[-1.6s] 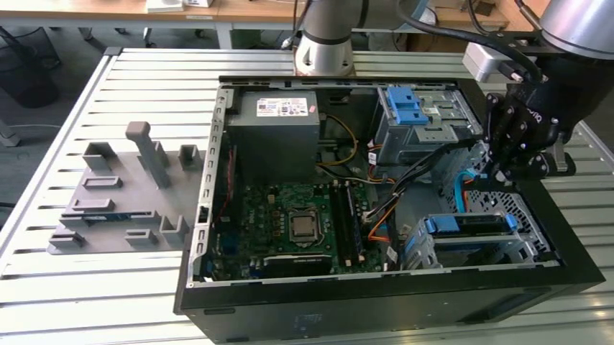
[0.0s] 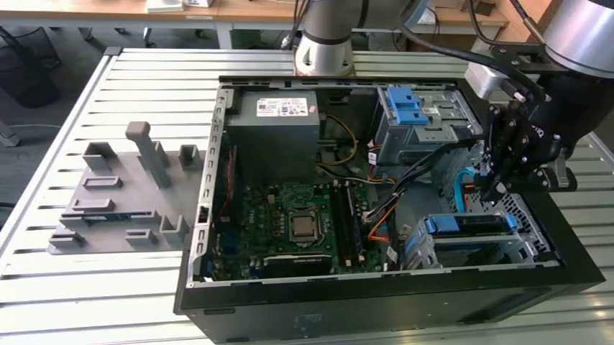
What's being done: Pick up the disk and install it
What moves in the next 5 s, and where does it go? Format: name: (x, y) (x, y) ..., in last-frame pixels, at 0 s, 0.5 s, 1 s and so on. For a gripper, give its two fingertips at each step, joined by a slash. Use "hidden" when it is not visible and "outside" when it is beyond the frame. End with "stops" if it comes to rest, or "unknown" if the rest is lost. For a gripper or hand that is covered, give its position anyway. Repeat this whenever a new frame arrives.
gripper: (491, 191)/(493, 195) (492, 196)/(494, 201) (491, 196)/(494, 201) (489, 195)/(492, 199) (490, 199)/(493, 204) (492, 204)/(494, 209) (490, 206)/(493, 211) stops

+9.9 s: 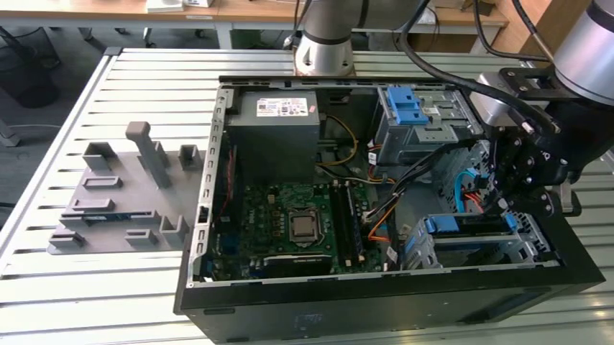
gripper: (494, 208)/(495, 208) (492, 208)/(493, 208) (488, 208)/(489, 209) (484, 208)/(484, 209) (484, 207)/(484, 207) (486, 204)/(486, 204) (486, 202)/(486, 202) (484, 202)/(484, 202) (486, 198)/(486, 199) (487, 194)/(487, 194) (485, 192)/(485, 193)

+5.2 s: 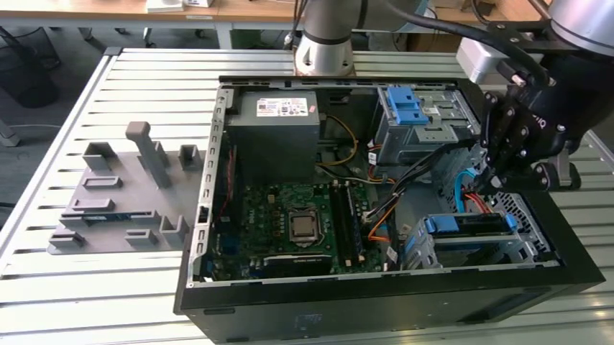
gripper: (486, 190)/(486, 190) (488, 181)/(488, 181) (485, 173)/(485, 173) (482, 173)/(482, 174) (479, 179)/(479, 179) (477, 183)/(477, 183) (478, 184)/(478, 184) (479, 186)/(479, 187) (477, 185)/(480, 190) stops

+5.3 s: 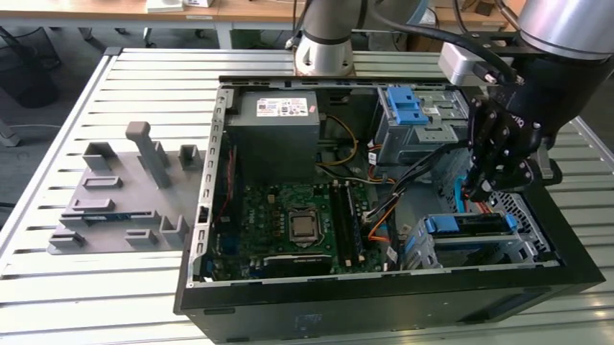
gripper: (475, 188)/(479, 194) (474, 188)/(479, 197) (475, 191)/(477, 195) (472, 188)/(474, 192) (470, 191)/(472, 195) (470, 199)/(472, 203) (470, 201)/(472, 205) (472, 205)/(474, 209) (474, 207)/(476, 211) stops

